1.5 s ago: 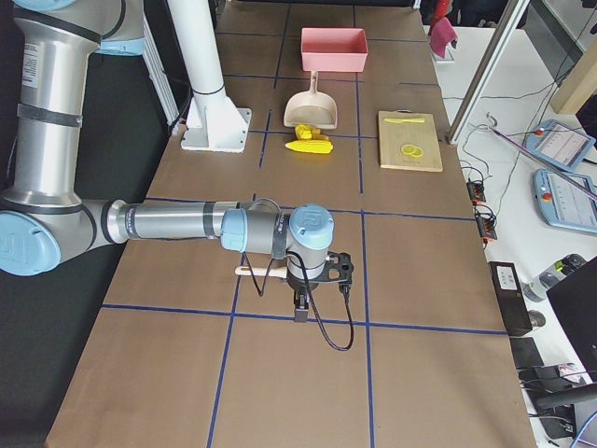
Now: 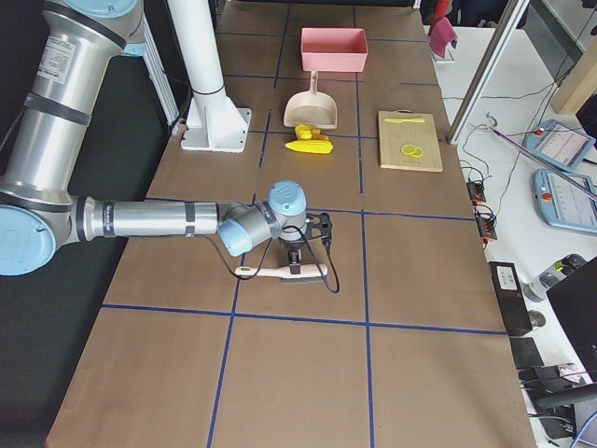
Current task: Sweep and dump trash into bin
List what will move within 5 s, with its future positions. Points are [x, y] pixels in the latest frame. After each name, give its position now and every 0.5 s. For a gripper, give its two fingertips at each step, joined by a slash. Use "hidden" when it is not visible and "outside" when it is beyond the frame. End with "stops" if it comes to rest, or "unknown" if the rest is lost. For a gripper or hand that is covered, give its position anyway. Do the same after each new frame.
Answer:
robot's left gripper: outside/[319, 0] outside/[319, 0] outside/[318, 0] outside/[318, 0] outside/[319, 0] outside outside/[335, 0] [353, 5]/[342, 12] [354, 30]/[338, 34] [340, 58]/[321, 58] [324, 80]/[305, 79]
robot's right gripper: [293, 244]/[294, 271] [270, 258]/[271, 284] [263, 263]/[264, 287] [265, 272]/[266, 282] [267, 274]/[268, 281] [269, 271]/[270, 278] stops

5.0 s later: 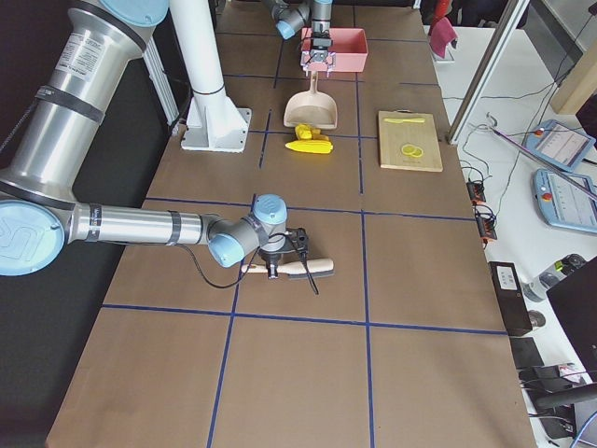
beige dustpan: [311, 106] [311, 106] [311, 106] [311, 106] [311, 106] [313, 103] [316, 100] [319, 96] [315, 101] [312, 105] [311, 107]
robot's left gripper: [324, 81]/[305, 79] [316, 90]/[297, 87] [313, 96]/[295, 93] [313, 100]/[296, 98] [309, 101]/[301, 99] [316, 97]/[310, 96] [323, 91]/[316, 91] [318, 87]/[311, 87] [313, 93]/[306, 92] [312, 96]/[305, 96] [310, 100]/[303, 99]

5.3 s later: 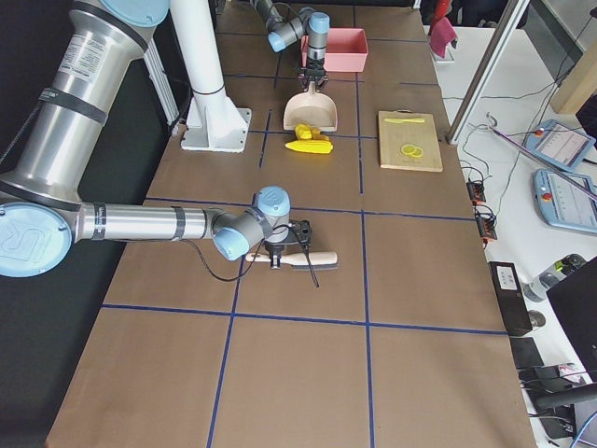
beige hand brush: [297, 260] [296, 234] [295, 207] [295, 180] [294, 163] [293, 147] [292, 132] [296, 126] [298, 122] stops
yellow toy corn cob: [310, 147] [310, 147] [310, 147] [310, 147] [312, 140] [314, 133] [315, 126] [314, 119] [314, 115] stops
yellow toy potato: [303, 132] [303, 132] [303, 132] [303, 132] [304, 127] [306, 123] [307, 118] [306, 112] [303, 109] stops
yellow-brown toy ginger: [317, 135] [317, 135] [317, 135] [317, 135] [319, 130] [320, 124] [322, 118] [321, 111] stops
robot's right gripper: [276, 259]/[276, 266] [282, 232]/[281, 239] [276, 204]/[275, 210] [276, 178]/[276, 184] [279, 154]/[278, 160] [277, 141]/[277, 146] [279, 130]/[278, 135] [281, 123]/[280, 128] [284, 117]/[283, 122] stops

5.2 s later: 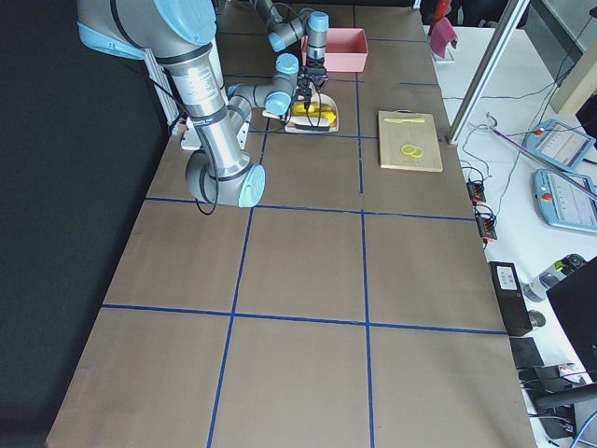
beige hand brush: [299, 122] [301, 125] [302, 129] [302, 137] [302, 144] [302, 147] stops
beige dustpan: [312, 108] [312, 108] [312, 107] [315, 105] [318, 102] [330, 90] [341, 72] [350, 45] [355, 26] [355, 18] [355, 11]
yellow toy corn cob: [314, 115] [315, 117] [316, 118] [319, 115] [322, 112] [334, 97] [345, 77] [352, 50] [356, 32] [356, 24] [356, 15]
yellow toy potato: [301, 109] [302, 110] [303, 110] [305, 108] [308, 105] [319, 92] [329, 73] [336, 48] [341, 30] [342, 22] [343, 14]
yellow-brown toy ginger: [320, 107] [321, 109] [322, 109] [322, 107] [324, 104] [332, 90] [340, 71] [347, 45] [351, 27] [351, 19] [351, 11]
robot's left gripper: [310, 101]/[304, 100] [310, 101]/[304, 100] [310, 101]/[304, 100] [311, 101]/[304, 101] [313, 98]/[306, 98] [323, 89]/[316, 90] [332, 70]/[325, 71] [339, 43]/[333, 44] [344, 24]/[338, 26] [345, 11]/[339, 13] [346, 6]/[340, 9]
robot's right gripper: [284, 119]/[283, 124] [284, 124]/[283, 128] [286, 129]/[285, 133] [284, 138]/[284, 142] [284, 145]/[285, 149] [285, 147]/[285, 151] stops

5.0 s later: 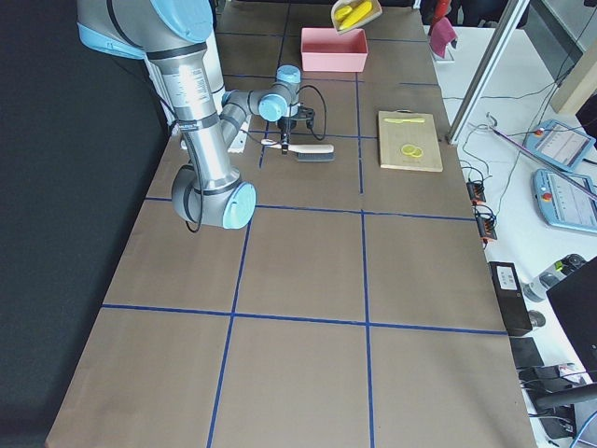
beige dustpan: [355, 10] [351, 11] [346, 11] [346, 11] [347, 10] [349, 11] [353, 13] [345, 35] [334, 61] [324, 87] [316, 99]
yellow toy corn cob: [356, 15] [350, 32] [343, 48] hidden hidden hidden hidden hidden hidden hidden hidden
yellow toy potato: [343, 13] [335, 23] [327, 32] [325, 41] [323, 49] stops
yellow-brown toy ginger: [351, 10] [344, 18] [337, 25] hidden hidden hidden hidden hidden hidden hidden hidden
robot's left gripper: [346, 6]/[340, 9] [342, 7]/[336, 8] [345, 6]/[339, 6] [350, 1]/[344, 1] [350, 1]/[344, 0] [349, 5]/[343, 5] [349, 7]/[342, 8] [348, 21]/[341, 21] [333, 57]/[327, 56] [322, 83]/[316, 82] [313, 97]/[306, 97]

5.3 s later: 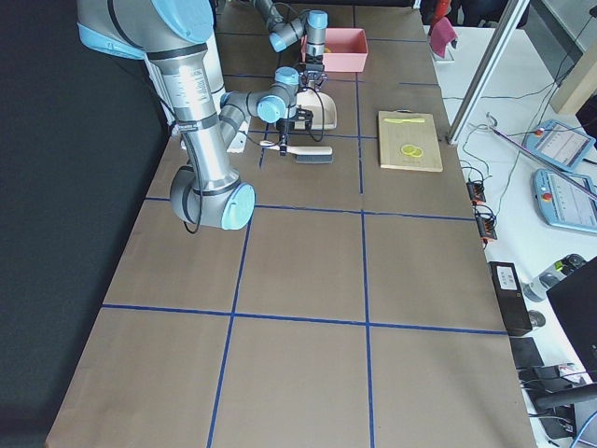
robot's left gripper: [309, 100]/[302, 100] [309, 102]/[301, 101] [317, 99]/[299, 98] [324, 90]/[305, 90] [345, 70]/[326, 73] [357, 44]/[340, 50] [357, 18]/[345, 27] [343, 5]/[337, 12] outside/[335, 0] outside outside

